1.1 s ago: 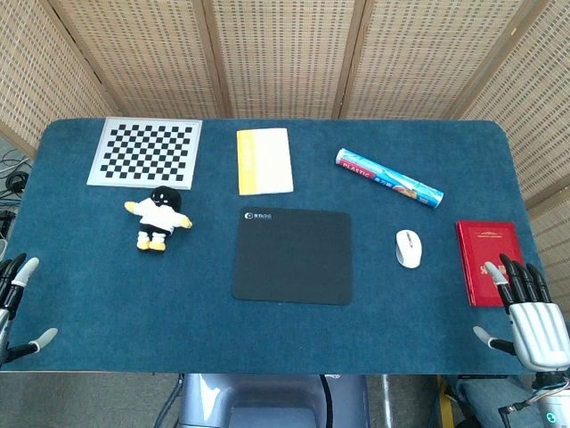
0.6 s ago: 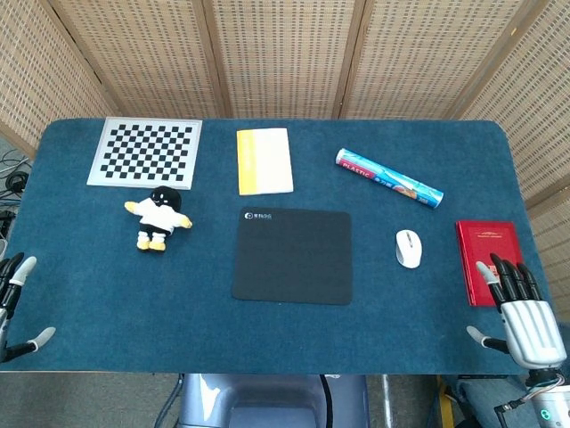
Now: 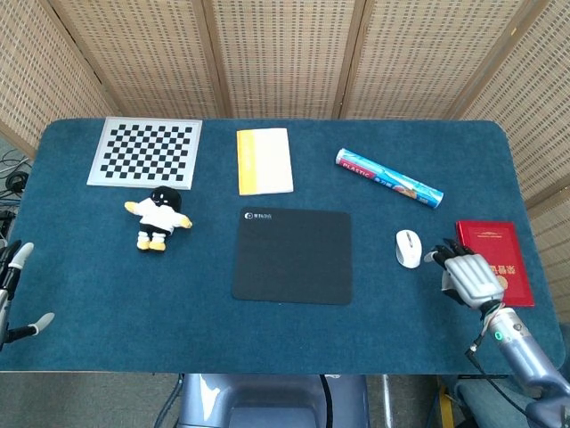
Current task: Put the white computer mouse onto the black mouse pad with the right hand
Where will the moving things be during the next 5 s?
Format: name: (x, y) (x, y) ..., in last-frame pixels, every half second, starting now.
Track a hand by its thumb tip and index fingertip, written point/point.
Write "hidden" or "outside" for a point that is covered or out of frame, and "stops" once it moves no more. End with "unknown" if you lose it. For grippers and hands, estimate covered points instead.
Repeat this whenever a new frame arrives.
white computer mouse: (409, 249) (409, 249) (409, 249) (400, 245) (379, 236) (375, 234) (375, 234) (374, 233) (358, 238) (297, 267) (278, 265)
left robot hand: (53, 315)/(32, 244) (53, 312)/(32, 242) (52, 313)/(29, 243) (50, 313)/(26, 242) (48, 311)/(24, 241) (50, 310)/(26, 240) (51, 308)/(29, 238) (48, 304)/(25, 234) (50, 303)/(27, 234) (53, 304)/(32, 235) (52, 304)/(32, 235)
right robot hand: (444, 287)/(426, 259) (462, 272)/(450, 246) (451, 277)/(439, 254) (431, 276)/(421, 253) (398, 267)/(390, 243) (391, 261)/(374, 223) (390, 256)/(364, 214) (384, 251)/(360, 219) (368, 253)/(346, 227) (298, 276)/(281, 264) (277, 278)/(256, 268)

